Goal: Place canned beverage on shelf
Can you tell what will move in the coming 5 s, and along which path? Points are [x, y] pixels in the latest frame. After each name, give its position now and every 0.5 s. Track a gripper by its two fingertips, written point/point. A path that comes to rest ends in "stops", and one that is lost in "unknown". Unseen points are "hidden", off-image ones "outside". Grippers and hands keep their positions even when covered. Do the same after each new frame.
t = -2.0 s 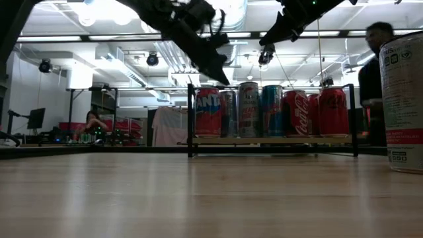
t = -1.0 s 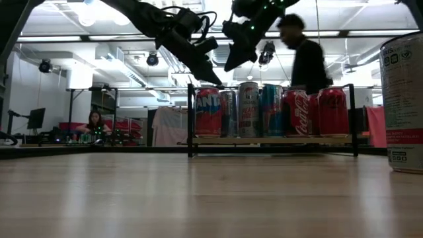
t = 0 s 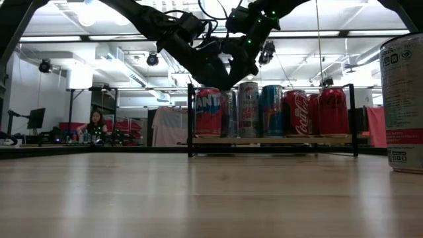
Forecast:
robot's right gripper: [229, 88]/[229, 88] [229, 89]/[229, 89] [231, 94]/[231, 94] [231, 90]/[231, 90] [230, 90]/[230, 90] [230, 92]/[230, 92] [230, 93]/[230, 93] [232, 86]/[232, 86] [247, 64]/[247, 64] [249, 66]/[249, 66] [250, 67]/[250, 67]

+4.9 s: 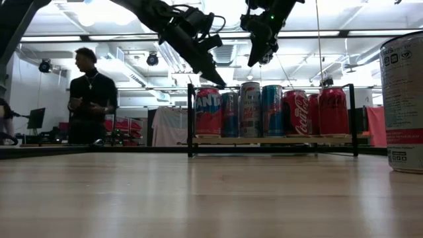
robot's left gripper: [224, 86]/[224, 86] [230, 93]/[230, 93] [229, 97]/[229, 97] [226, 98]/[226, 98] [227, 96]/[227, 96] [224, 66]/[224, 66] [205, 31]/[205, 31] outside outside stops
robot's right gripper: [250, 67]/[250, 67] [250, 67]/[250, 67] [250, 67]/[250, 67] [250, 67]/[250, 67] [249, 67]/[249, 67] [248, 56]/[248, 56] [249, 28]/[249, 28] [349, 6]/[349, 6] outside outside/[375, 7] outside/[394, 0]

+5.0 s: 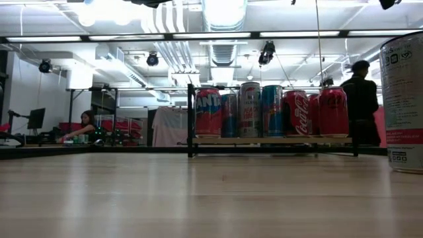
white Celsius can: [406, 102] [406, 102] [406, 102] [406, 102] [405, 102] [291, 78] [263, 77] [244, 75] [236, 64] [226, 42] [216, 20]
robot's left gripper: outside outside outside outside outside outside [208, 28]/[208, 28] [223, 67]/[228, 71] [226, 82]/[235, 97] [227, 80]/[233, 88] [236, 39]/[233, 36]
robot's right gripper: outside/[394, 0] [398, 13]/outside [391, 27]/outside [404, 55]/outside [409, 60]/outside [298, 47]/[318, 58] [258, 50]/[270, 61] [255, 50]/[267, 61] [240, 40]/[254, 54] [237, 37]/[252, 54] outside

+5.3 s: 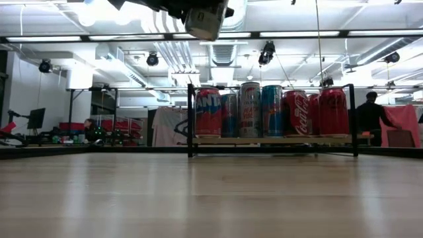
white Celsius can: [210, 7] [214, 12] [218, 11] [227, 12] [250, 38] [245, 80] [244, 98] [246, 101] [248, 103] [249, 106] [250, 107]
robot's left gripper: [232, 12]/[224, 1] [234, 21]/[229, 11] [236, 17]/[232, 8] [230, 35]/[228, 30] [210, 36]/[212, 36] [196, 40]/[198, 41] [185, 20]/[190, 21] [186, 30]/[191, 33] stops
robot's right gripper: outside outside outside outside [237, 16]/[247, 24] [232, 69]/[245, 73] [231, 87]/[245, 90] [234, 93]/[249, 94] [236, 92]/[251, 94] [236, 93]/[253, 95] [236, 102]/[255, 102]

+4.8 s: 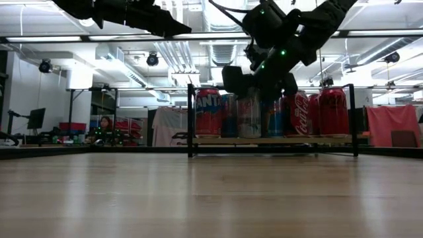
robot's right gripper: [236, 100]/[254, 100] [237, 95]/[256, 95] [239, 84]/[257, 85] [239, 73]/[257, 75] [240, 53]/[257, 58] [232, 47]/[239, 52] [254, 63]/[255, 63] [253, 76]/[253, 76] [253, 80]/[253, 80] [255, 80]/[255, 80] [252, 74]/[252, 74]

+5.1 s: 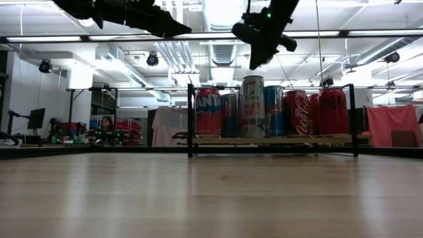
robot's left gripper: [186, 29]/[191, 32] [186, 29]/[191, 32] [186, 29]/[191, 33] [186, 29]/[191, 33] [186, 29]/[191, 32] [191, 23]/[193, 23] [193, 11]/outside outside outside stops
robot's right gripper: [252, 70]/[252, 70] [269, 71]/[270, 71] [278, 86]/[278, 86] [282, 87]/[282, 87] [276, 78]/[276, 78] [272, 24]/[272, 24] outside outside outside outside outside

